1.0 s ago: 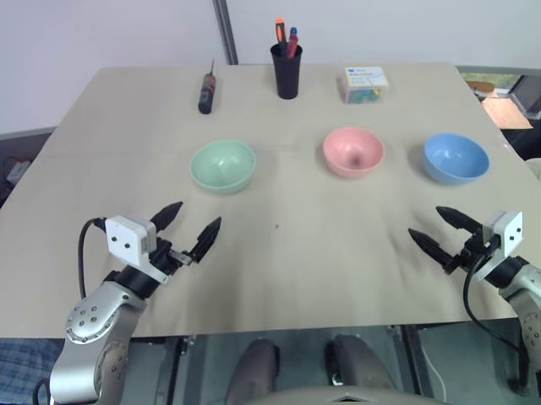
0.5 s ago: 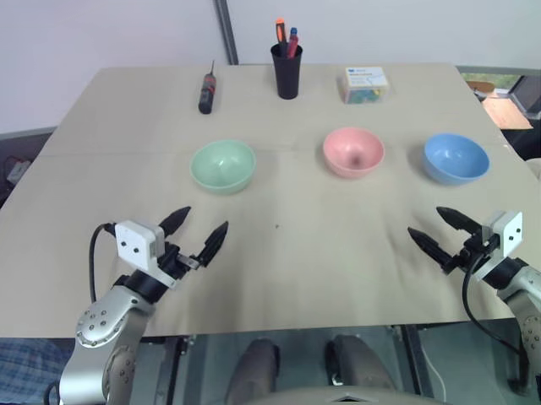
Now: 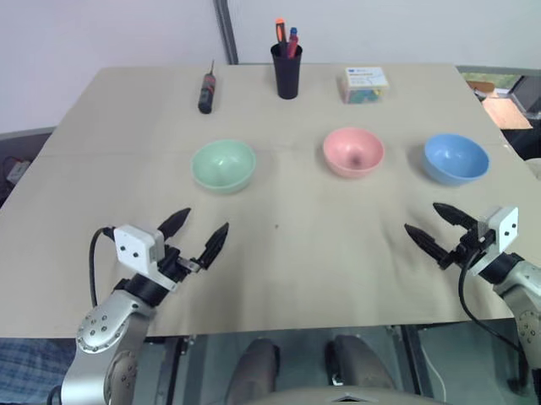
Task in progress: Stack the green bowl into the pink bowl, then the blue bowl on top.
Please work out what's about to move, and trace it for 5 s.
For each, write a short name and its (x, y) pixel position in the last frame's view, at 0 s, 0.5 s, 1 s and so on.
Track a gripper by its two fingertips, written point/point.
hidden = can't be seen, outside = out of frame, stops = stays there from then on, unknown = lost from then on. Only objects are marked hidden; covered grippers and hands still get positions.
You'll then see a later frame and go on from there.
pink bowl: (353, 152) (353, 152) (353, 152) (344, 152) (327, 179) (315, 213) stops
green bowl: (222, 166) (222, 166) (222, 166) (222, 166) (222, 166) (222, 166) (222, 166) (220, 165) (224, 162) (244, 149) (284, 151)
left gripper: (191, 208)/(228, 223) (205, 198)/(242, 218) (221, 202)/(255, 226) (224, 207)/(259, 230) (227, 206)/(262, 231) (231, 200)/(266, 226) (232, 188)/(267, 213) (222, 180)/(256, 204) (224, 171)/(255, 193) (245, 157)/(267, 178) (282, 159)/(295, 182)
right gripper: (433, 203)/(404, 224) (390, 165)/(366, 197) (335, 147)/(324, 181) (335, 169)/(328, 183) (321, 202)/(316, 212) (311, 226)/(308, 246) (315, 192)/(309, 238) (360, 167)/(346, 213) (387, 149)/(368, 195) (382, 147)/(362, 193) (379, 144)/(359, 190)

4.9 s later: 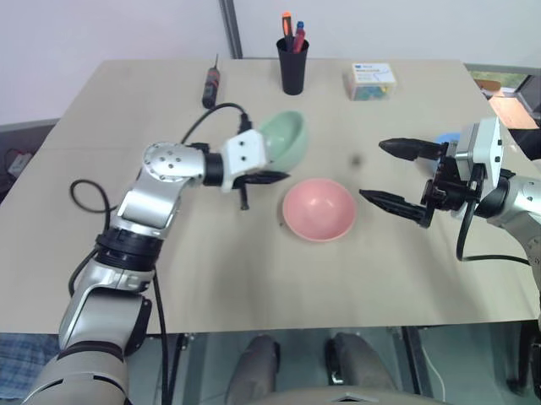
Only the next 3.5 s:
green bowl: (279, 143) (304, 182) (319, 206) stops
blue bowl: (456, 158) (456, 158) (455, 157) (455, 154) (454, 150) (409, 164) (354, 182) (322, 193)
left gripper: (273, 157)/(291, 175) (316, 170)/(314, 207) (323, 153)/(323, 202) (259, 158)/(266, 202) (194, 164)/(210, 202) (196, 165)/(212, 204) (200, 168)/(216, 207) (204, 173)/(220, 212)
right gripper: (379, 144)/(358, 191) (381, 141)/(359, 188) (388, 141)/(366, 184) (410, 151)/(394, 180) (431, 162)/(421, 176) (395, 164)/(389, 187) (347, 169)/(346, 208) (325, 166)/(325, 216)

